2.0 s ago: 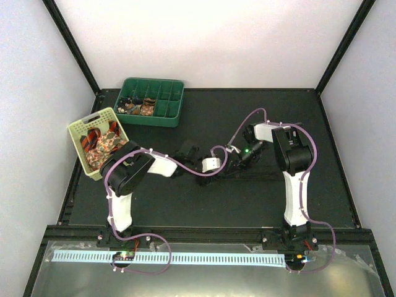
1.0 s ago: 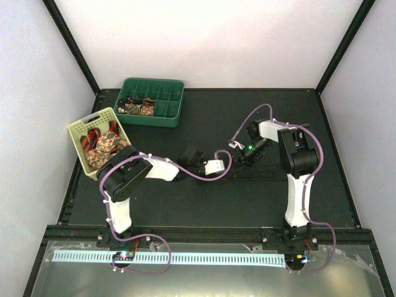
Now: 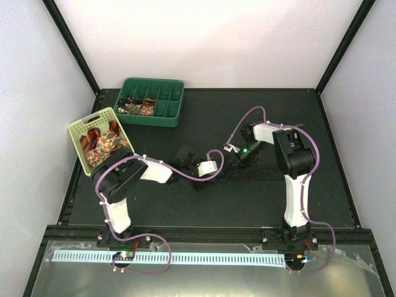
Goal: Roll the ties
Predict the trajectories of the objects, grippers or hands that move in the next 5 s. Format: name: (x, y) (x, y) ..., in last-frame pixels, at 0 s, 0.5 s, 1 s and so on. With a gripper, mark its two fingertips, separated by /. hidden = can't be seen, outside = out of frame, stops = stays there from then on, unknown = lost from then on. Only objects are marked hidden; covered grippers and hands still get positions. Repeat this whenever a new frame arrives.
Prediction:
left gripper: (220, 174)/(200, 189) (221, 174)/(202, 189) (220, 173)/(203, 186) (220, 171)/(201, 183) (226, 170)/(223, 175) stops
right gripper: (222, 171)/(224, 175) (222, 172)/(224, 175) (222, 172)/(224, 176) (219, 169)/(222, 173) (230, 159)/(239, 167) (232, 166)/(240, 172) (242, 161)/(252, 166) (253, 168)/(265, 171) (251, 162)/(262, 164) (237, 161)/(247, 166) (229, 164)/(237, 170)

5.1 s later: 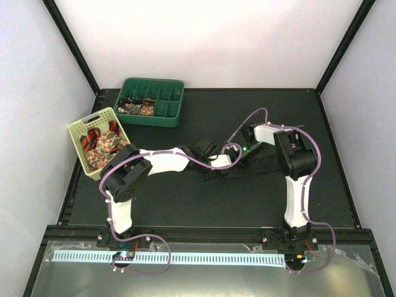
left gripper: (227, 170)/(224, 176) (224, 169)/(218, 175) (217, 164)/(201, 174) (219, 175)/(202, 185) (226, 177)/(210, 190) (231, 175)/(221, 185) (232, 173)/(228, 179) (232, 173)/(229, 178) (232, 173)/(228, 179) (229, 175)/(217, 184) (227, 176)/(208, 189)
right gripper: (228, 165)/(235, 171) (226, 165)/(232, 171) (223, 168)/(226, 172) (224, 172)/(226, 175) (226, 171)/(228, 175) (228, 171)/(230, 174) (236, 166)/(243, 171) (239, 163)/(248, 169) (232, 164)/(241, 170) (230, 168)/(235, 173) (228, 171)/(231, 175)

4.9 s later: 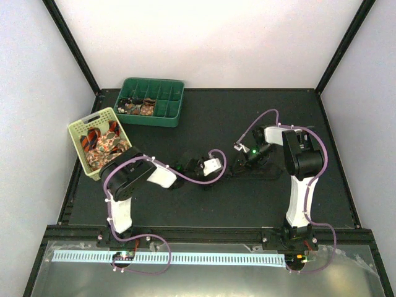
black tie: (254, 173) (251, 172) (246, 171) (245, 171) (245, 171) (246, 172) (246, 172) (242, 171) (239, 170) stops
left gripper: (226, 176)/(207, 189) (227, 175)/(214, 185) (224, 173)/(220, 179) (226, 172)/(223, 178) (225, 173)/(220, 179) (224, 175)/(211, 184) (223, 176)/(208, 186) (223, 173)/(218, 179) stops
right gripper: (228, 171)/(231, 175) (226, 171)/(228, 175) (225, 167)/(230, 172) (231, 162)/(240, 169) (226, 166)/(233, 172) (225, 169)/(230, 174) (224, 172)/(227, 175) (222, 171)/(224, 175) (231, 162)/(240, 169) (226, 166)/(234, 172) (225, 166)/(232, 172)

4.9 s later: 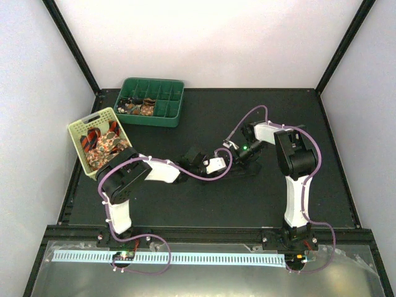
left gripper: (224, 172)/(221, 178) (225, 172)/(222, 178) (224, 174)/(207, 186) (224, 176)/(206, 190) (225, 175)/(208, 188) (225, 174)/(209, 187) (223, 175)/(206, 188) (225, 173)/(210, 185) (226, 172)/(220, 180) stops
right gripper: (225, 166)/(233, 172) (225, 166)/(231, 172) (224, 169)/(227, 174) (224, 170)/(226, 174) (225, 170)/(227, 174) (225, 170)/(227, 174) (225, 170)/(227, 174) (225, 170)/(228, 174) (225, 170)/(228, 174) (233, 166)/(241, 171) (233, 164)/(241, 170)

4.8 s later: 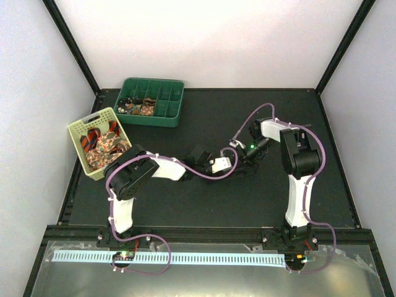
black tie: (239, 169) (239, 169) (240, 170) (235, 171) (233, 171) (233, 171) (233, 171) (234, 171) (233, 171) (230, 171) (228, 171)
left gripper: (230, 171)/(226, 176) (230, 170)/(214, 182) (226, 173)/(208, 187) (224, 173)/(207, 188) (223, 173)/(217, 181) (225, 173)/(222, 179) (226, 172)/(214, 185) (228, 171)/(212, 187) (228, 171)/(213, 187) (226, 172)/(216, 183) (225, 171)/(221, 178)
right gripper: (235, 163)/(243, 170) (230, 166)/(235, 171) (232, 168)/(236, 172) (227, 169)/(230, 174) (225, 170)/(228, 174) (231, 161)/(240, 168) (231, 164)/(237, 170) (230, 167)/(234, 172) (228, 168)/(231, 173) (228, 164)/(234, 169) (228, 160)/(237, 167)

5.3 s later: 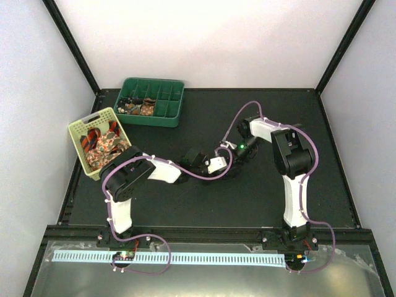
black tie: (228, 171) (230, 171) (229, 171) (227, 171) (226, 171) (226, 171) (226, 171) (224, 167) (219, 150) (212, 129) (202, 130)
left gripper: (225, 171)/(222, 178) (228, 170)/(210, 186) (230, 170)/(215, 184) (228, 170)/(223, 177) (228, 170)/(223, 178) (228, 170)/(223, 178) (228, 170)/(223, 178) (220, 169)/(202, 183) (208, 154)/(198, 163) (200, 136)/(198, 139) (203, 132)/(202, 136)
right gripper: (225, 163)/(234, 170) (228, 168)/(231, 172) (228, 168)/(231, 172) (234, 163)/(241, 169) (236, 162)/(245, 169) (232, 165)/(240, 172) (230, 166)/(234, 171) (227, 165)/(229, 169) (222, 149)/(223, 152) (215, 130)/(216, 132) (206, 131)/(207, 134)

